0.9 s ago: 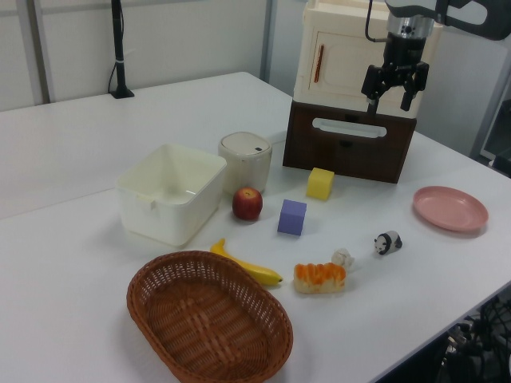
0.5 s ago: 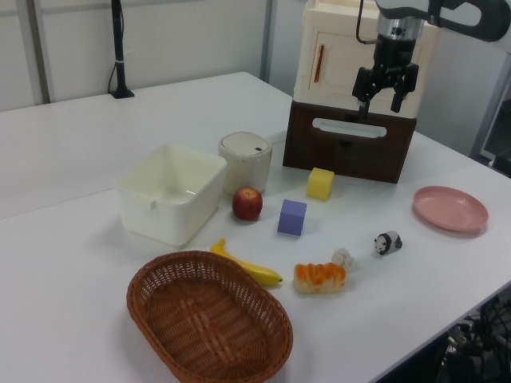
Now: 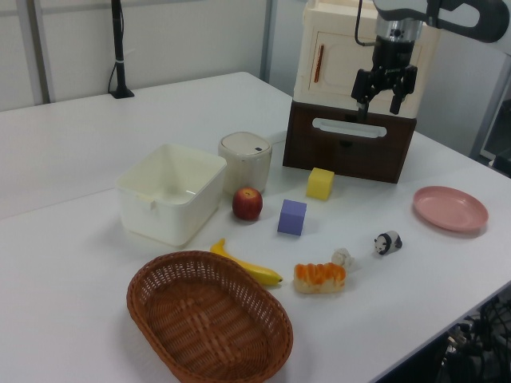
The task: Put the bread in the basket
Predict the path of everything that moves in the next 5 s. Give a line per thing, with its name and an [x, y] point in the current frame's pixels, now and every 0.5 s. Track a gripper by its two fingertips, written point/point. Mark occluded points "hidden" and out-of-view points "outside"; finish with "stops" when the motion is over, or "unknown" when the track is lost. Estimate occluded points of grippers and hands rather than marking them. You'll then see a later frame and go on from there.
bread with orange crust: [319, 278] [319, 278] [319, 278] [319, 278] [319, 278] [319, 278] [319, 278] [319, 278] [320, 280] [316, 274] [295, 242]
gripper: [393, 113]/[362, 118] [385, 120]/[354, 126] [357, 143]/[328, 151] [346, 178]/[330, 196] [336, 206]/[342, 226] [316, 232]/[322, 256] [310, 246]/[317, 271] [309, 260]/[318, 285] [311, 266]/[320, 289] [312, 274]/[314, 280] [293, 236]/[292, 240]

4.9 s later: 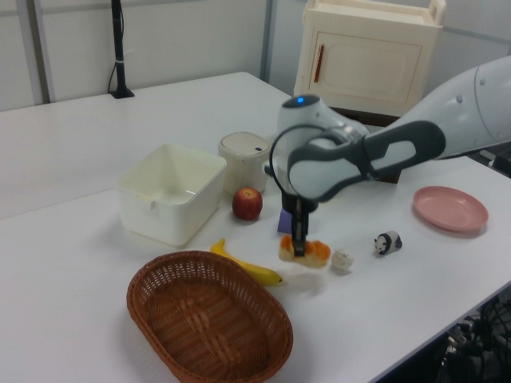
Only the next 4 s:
bread with orange crust: [304, 251] [263, 210] [234, 255] [227, 290] [218, 315] stops
gripper: [300, 251]/[299, 255] [261, 206]/[259, 208] [230, 250]/[228, 253] [223, 285]/[220, 291] [230, 266]/[214, 295] [264, 206]/[241, 229] [335, 140]/[305, 153] [374, 118]/[341, 123] [373, 125]/[341, 131]

